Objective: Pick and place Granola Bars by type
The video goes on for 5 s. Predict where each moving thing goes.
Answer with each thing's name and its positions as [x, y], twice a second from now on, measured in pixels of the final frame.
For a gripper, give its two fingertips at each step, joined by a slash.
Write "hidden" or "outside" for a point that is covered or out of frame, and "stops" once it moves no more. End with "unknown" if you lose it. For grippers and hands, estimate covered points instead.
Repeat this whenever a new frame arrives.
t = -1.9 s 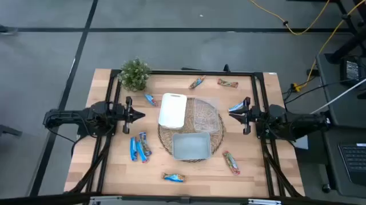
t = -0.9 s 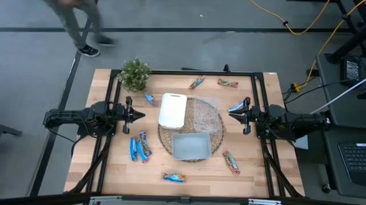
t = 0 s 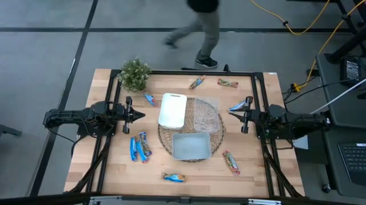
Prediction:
blue and silver granola bar: [236, 107] [236, 107] [236, 107] [236, 107] [236, 107] [236, 107] [237, 107] [237, 108] [234, 95] [230, 79] [213, 77]
robot's left gripper: [145, 115]/[145, 116] [145, 115]/[145, 116] [141, 103]/[141, 103] [127, 84]/[127, 84] [137, 71]/[138, 71] [136, 70]/[138, 73] stops
robot's right gripper: [229, 113]/[230, 111] [232, 104]/[232, 102] [237, 95]/[238, 94] [243, 91]/[244, 89] [239, 80]/[244, 76] [237, 90]/[246, 92] [232, 103]/[240, 106] [235, 106]/[241, 109] [231, 104]/[231, 104] [227, 81]/[228, 81] [207, 77]/[208, 76]

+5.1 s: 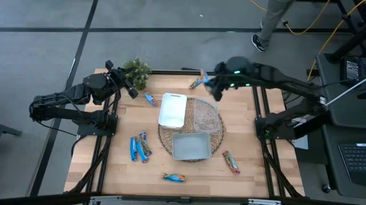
blue and silver granola bar: [206, 81] [204, 107] [201, 112] stops
blue and orange granola bar: [197, 82] [197, 82] [197, 82] [197, 82] [197, 82] [197, 82] [197, 82] [198, 82] [200, 80] [205, 74] [217, 65]
robot's right gripper: [205, 84]/[206, 83] [207, 110]/[208, 109] [206, 112]/[209, 110] [208, 90]/[211, 81] [205, 73]/[205, 64] [198, 81]/[197, 73] [196, 86]/[194, 78] [196, 90]/[195, 82] [198, 84]/[198, 83] [200, 75]/[201, 75] [220, 62]/[220, 61]

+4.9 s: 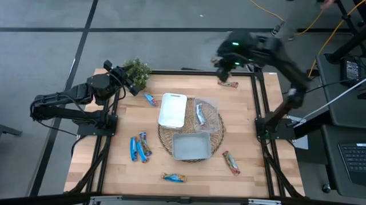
blue and orange granola bar: [220, 63] [207, 70] hidden hidden hidden [206, 112] stops
blue and red granola bar: [231, 163] [231, 163] [231, 163] [231, 163] [231, 163] [231, 163] hidden hidden hidden hidden [224, 130]
robot's left gripper: [134, 65]/[137, 68] [137, 67]/[140, 71] [139, 69]/[142, 73] [139, 72]/[142, 76] [139, 73]/[142, 77] stops
robot's right gripper: [215, 65]/[216, 64] [203, 68]/[204, 67] [202, 93]/[203, 92] [203, 106]/[204, 105] [203, 108]/[208, 104] [208, 137]/[215, 131] [226, 162]/[234, 158] [227, 166]/[236, 162] [230, 163]/[234, 161] [237, 161]/[239, 160] [224, 137]/[225, 136]

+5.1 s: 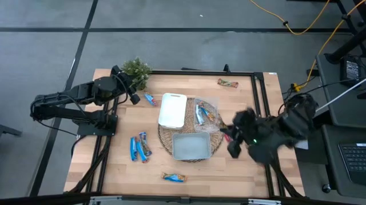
blue and red granola bar: [224, 130] [202, 124] hidden [185, 147] stops
blue and red granola bar: [228, 84] [228, 84] [228, 84] [228, 84] [228, 84] [228, 84] [228, 84] [228, 84] [228, 82] [228, 78] [229, 73]
robot's left gripper: [140, 76]/[143, 80] [139, 77]/[142, 81] [140, 78]/[142, 82] [140, 78]/[142, 82] [140, 78]/[142, 82] [138, 76]/[141, 80] [133, 71]/[136, 75] stops
robot's right gripper: [221, 129]/[221, 128] [203, 121]/[203, 120] [196, 144]/[196, 143] [193, 145]/[197, 137] [213, 93]/[221, 88] [224, 75]/[231, 72] [229, 79]/[235, 76] [227, 84]/[234, 80] [229, 87]/[234, 84] [230, 89]/[230, 88] [228, 79]/[229, 78]

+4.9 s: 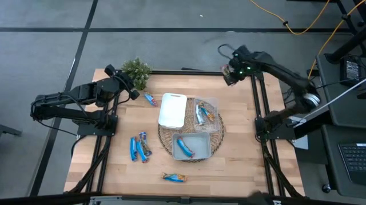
blue and red granola bar: [228, 75] [232, 67] [206, 81] [189, 122] [186, 136] [190, 142] stops
robot's left gripper: [133, 71]/[136, 74] [134, 72]/[137, 75] [136, 74]/[139, 78] [138, 75]/[141, 79] [138, 76]/[141, 80] [140, 78]/[142, 82] [140, 78]/[142, 82] [139, 79]/[141, 83] [139, 79]/[141, 83] [138, 81]/[141, 85] [139, 82]/[142, 87]
robot's right gripper: [229, 81]/[230, 80] [230, 73]/[230, 72] [205, 88]/[205, 86] [194, 127]/[194, 126] [194, 141]/[194, 140] [196, 147]/[197, 144] [194, 157]/[194, 150] [198, 171]/[195, 162] [185, 171]/[183, 163] [171, 182]/[169, 175] [171, 186]/[171, 174]

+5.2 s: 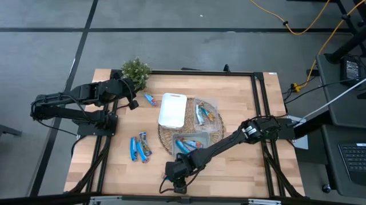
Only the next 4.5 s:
blue and silver granola bar: [199, 114] [208, 108] stops
blue and orange granola bar: [206, 112] [216, 108] stops
blue and red granola bar: [184, 148] [189, 142] [192, 139] stops
blue and red granola bar: [192, 143] [197, 143] [201, 141] stops
blue and orange granola bar: [174, 178] [174, 178] [174, 178] [174, 177] [172, 178] [168, 179] [177, 149] [203, 110] [229, 74] [225, 79]
white container: [173, 110] [182, 100] stops
clear plastic container: [206, 115] [214, 110] stops
grey-blue container: [192, 146] [197, 144] [198, 139] stops
round woven tray: [191, 130] [198, 121] stops
robot's right gripper: [174, 184]/[175, 172] [175, 181]/[176, 171] [175, 184]/[176, 174] [180, 183]/[182, 173] [179, 181]/[180, 178] [173, 183]/[173, 181] [180, 153]/[181, 151] [208, 119]/[209, 117] [236, 80]/[237, 78] [232, 85]/[233, 83]

